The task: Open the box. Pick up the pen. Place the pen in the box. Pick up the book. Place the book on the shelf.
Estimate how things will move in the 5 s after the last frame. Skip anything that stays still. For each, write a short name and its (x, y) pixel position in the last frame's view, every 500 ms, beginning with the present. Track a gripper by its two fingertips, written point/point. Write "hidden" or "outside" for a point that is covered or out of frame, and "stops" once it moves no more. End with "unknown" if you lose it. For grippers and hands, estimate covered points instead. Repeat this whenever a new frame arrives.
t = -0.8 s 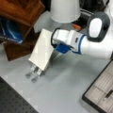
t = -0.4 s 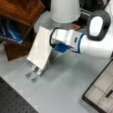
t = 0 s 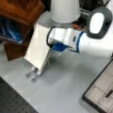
white book: (39, 45) (40, 43) (42, 38) (44, 30) (44, 22) (43, 14) (40, 8) (35, 4) (33, 3) (32, 1) (32, 1)
gripper: (50, 36)/(51, 37) (53, 34)/(54, 34) (55, 29)/(56, 29) (56, 22)/(57, 22) (57, 12)/(59, 13) (57, 4)/(58, 5) outside outside outside outside outside

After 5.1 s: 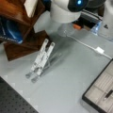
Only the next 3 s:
white book: (32, 1) (33, 4) (34, 5) stops
gripper: outside outside outside outside outside/(68, 8) (54, 10)/(72, 19) (55, 24)/(72, 32)

